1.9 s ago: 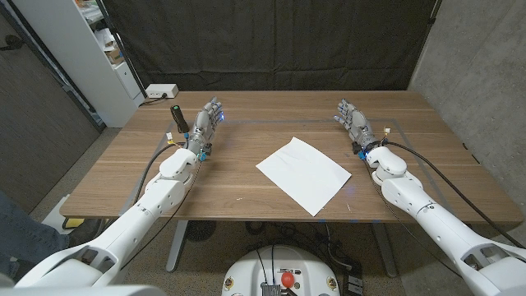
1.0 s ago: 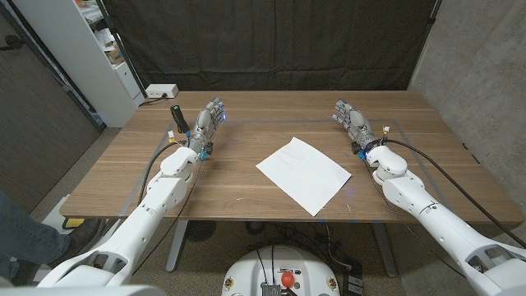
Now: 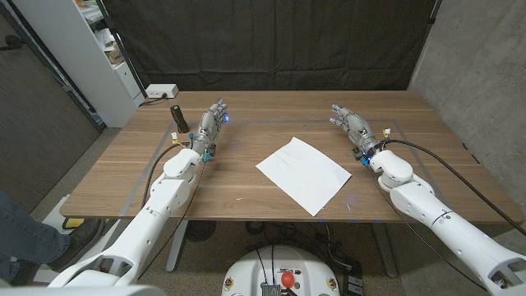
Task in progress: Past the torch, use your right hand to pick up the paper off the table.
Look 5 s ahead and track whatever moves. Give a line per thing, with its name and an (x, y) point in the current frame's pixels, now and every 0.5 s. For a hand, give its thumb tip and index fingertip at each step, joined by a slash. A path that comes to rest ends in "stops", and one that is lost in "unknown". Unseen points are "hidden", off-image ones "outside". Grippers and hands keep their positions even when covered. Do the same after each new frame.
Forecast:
right robot hand: (330, 120)/(334, 105) (328, 122)/(330, 106) (324, 119)/(325, 104) (322, 118)/(323, 104) (320, 116)/(320, 103) (315, 113)/(317, 103) (311, 117)/(313, 105) (309, 121)/(311, 108) (306, 125)/(309, 109) (303, 128)/(307, 110) (300, 132)/(305, 113)

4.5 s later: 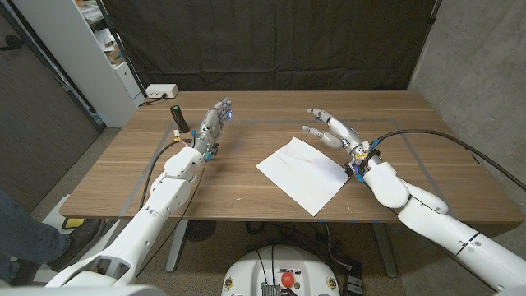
right robot hand: (303, 128)/(307, 110) (300, 132)/(305, 113) (297, 136)/(303, 115) (294, 140)/(301, 118) (293, 145)/(299, 123) (293, 150)/(297, 125) (293, 153)/(297, 128) (295, 155)/(300, 129) (298, 158)/(303, 131) (301, 160)/(306, 132) (304, 162)/(308, 134)

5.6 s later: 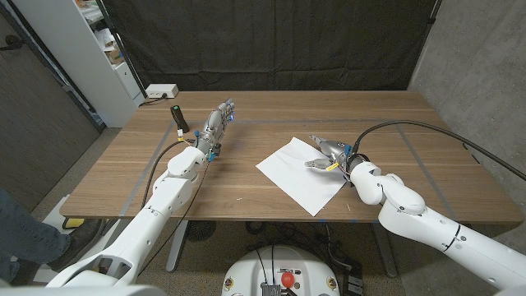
white sheet of paper: (303, 173) (303, 173) (303, 173) (303, 173) (303, 172) (304, 170) (307, 167) (308, 166) (307, 164) (307, 162) (307, 160)
right robot hand: (305, 164)/(310, 136) (306, 164)/(311, 138) (306, 166)/(311, 140) (307, 166)/(311, 141) (308, 166)/(311, 142) (311, 165)/(310, 142) (313, 162)/(310, 142) (313, 161)/(310, 143) (314, 158)/(309, 142) (314, 154)/(308, 140) (314, 151)/(308, 136)

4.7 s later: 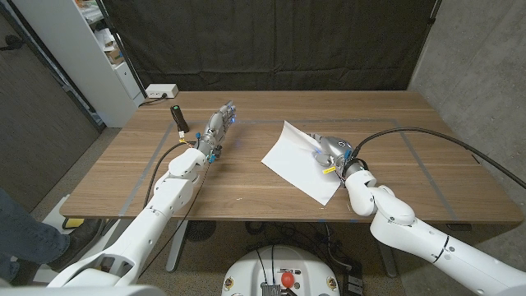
white sheet of paper: (307, 161) (307, 159) (308, 155) (308, 150) (308, 146) (309, 140) (310, 134) (308, 128) (306, 121) (303, 118) (301, 115)
right robot hand: (314, 153)/(307, 138) (314, 149)/(308, 135) (315, 145)/(309, 131) (317, 141)/(310, 126) (318, 136)/(311, 122) (319, 132)/(312, 117) (320, 127)/(313, 112) (319, 121)/(311, 106) (317, 114)/(309, 99) (315, 112)/(307, 95) (314, 110)/(306, 93)

